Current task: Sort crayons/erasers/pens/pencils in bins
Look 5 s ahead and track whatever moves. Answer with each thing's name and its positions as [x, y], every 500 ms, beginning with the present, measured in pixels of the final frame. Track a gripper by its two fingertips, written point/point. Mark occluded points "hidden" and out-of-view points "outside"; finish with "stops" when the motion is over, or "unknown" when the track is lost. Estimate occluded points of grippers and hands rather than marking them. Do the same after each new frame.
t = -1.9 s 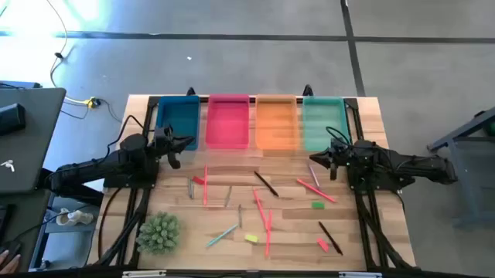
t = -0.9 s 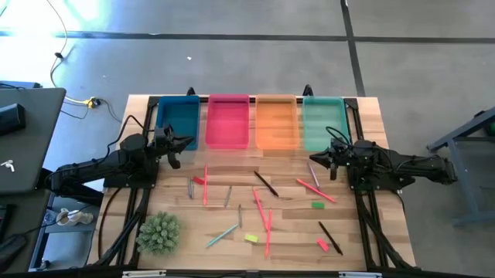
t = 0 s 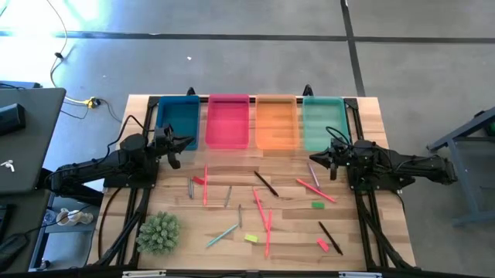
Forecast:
robot's left gripper: [195, 139]/[195, 139] [195, 139]/[195, 139] [195, 139]/[195, 139] [195, 139]/[195, 139] [195, 139]/[195, 139] [195, 139]/[195, 139] [195, 139]/[195, 139] [195, 138]/[196, 140] [192, 131]/[191, 135] [189, 123]/[189, 126] [193, 135]/[196, 136]

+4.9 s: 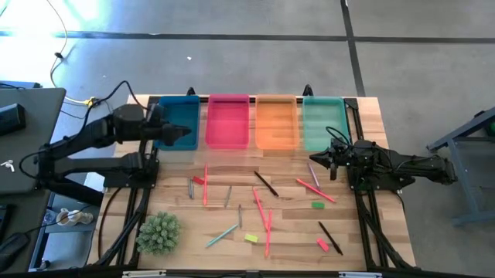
pink pen: [205, 185] [205, 185] [205, 185] [205, 185] [205, 185] [205, 185] [205, 185] [206, 185] [215, 185] [231, 177] [235, 140]
robot's left gripper: [191, 131]/[193, 132] [199, 162]/[203, 163] [198, 185]/[204, 186] [197, 194]/[204, 195] [198, 196]/[205, 197] [202, 200]/[209, 201] [201, 203]/[205, 203] [203, 202]/[205, 202] [210, 205]/[211, 205] [232, 192]/[233, 192] [243, 157]/[244, 158]
robot's right gripper: [309, 157]/[309, 157] [309, 157]/[309, 157] [309, 157]/[309, 157] [309, 157]/[309, 157] [309, 157]/[309, 157] [309, 157]/[309, 157] [309, 157]/[309, 157] [309, 157]/[309, 157] [308, 156]/[308, 156] [308, 155]/[308, 155] [315, 139]/[315, 139]

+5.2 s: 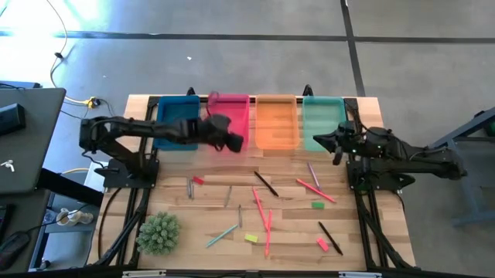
pink pen: [232, 118] [229, 90] [234, 106] [236, 115] [231, 119] [230, 120] [224, 126] stops
robot's left gripper: [239, 138]/[240, 139] [224, 111]/[225, 111] [227, 126]/[227, 126] [227, 133]/[228, 133] [221, 137]/[222, 138] [221, 139]/[223, 139] [220, 138]/[224, 141] [222, 125]/[226, 128] [211, 131]/[215, 135] [209, 148]/[213, 153] [210, 153]/[213, 158]
robot's right gripper: [312, 138]/[312, 138] [306, 135]/[306, 135] [305, 142]/[305, 142] [305, 142]/[305, 142] [306, 143]/[306, 143] [305, 146]/[305, 146] [303, 152]/[303, 152] [303, 153]/[303, 153] [308, 165]/[308, 164] [312, 171]/[312, 171] [309, 171]/[314, 169]

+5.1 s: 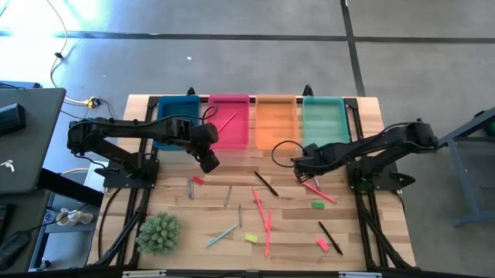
lavender crayon: [314, 176] [314, 176] [314, 176] [314, 176] [313, 176] [312, 176] hidden hidden hidden [327, 116] [324, 122]
robot's right gripper: [309, 170]/[315, 168] [307, 170]/[314, 166] [307, 169]/[314, 165] [308, 172]/[314, 169] [311, 172]/[312, 172] [306, 172]/[306, 172] [298, 153]/[299, 153] [304, 128]/[305, 127] [315, 113]/[316, 113] [322, 108]/[323, 107] [319, 118]/[319, 118]

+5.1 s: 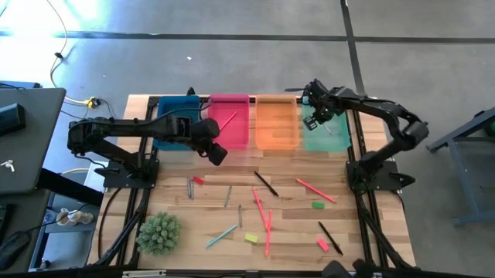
robot's left gripper: [216, 150]/[221, 154] [215, 164]/[219, 168] [202, 177]/[207, 181] [200, 178]/[204, 182] [202, 172]/[204, 183] [201, 176]/[200, 186] stops

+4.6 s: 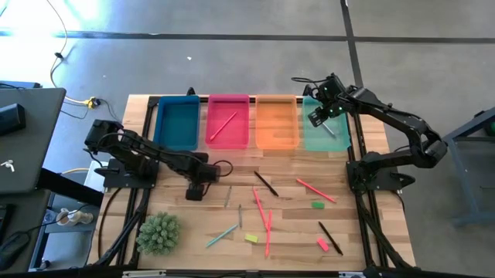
robot's left gripper: [204, 176]/[202, 186] [201, 176]/[200, 186] [200, 178]/[198, 187] [199, 182]/[199, 185] [209, 174]/[209, 177] [206, 139]/[208, 142] [184, 114]/[187, 116] [183, 119]/[185, 120] stops
robot's right gripper: [317, 115]/[322, 112] [317, 115]/[322, 112] [317, 115]/[322, 112] [317, 115]/[322, 112] [316, 116]/[321, 112] [317, 117]/[322, 113] [311, 122]/[316, 119] [303, 132]/[308, 129] [296, 154]/[300, 151] [295, 171]/[300, 167] [279, 171]/[283, 167]

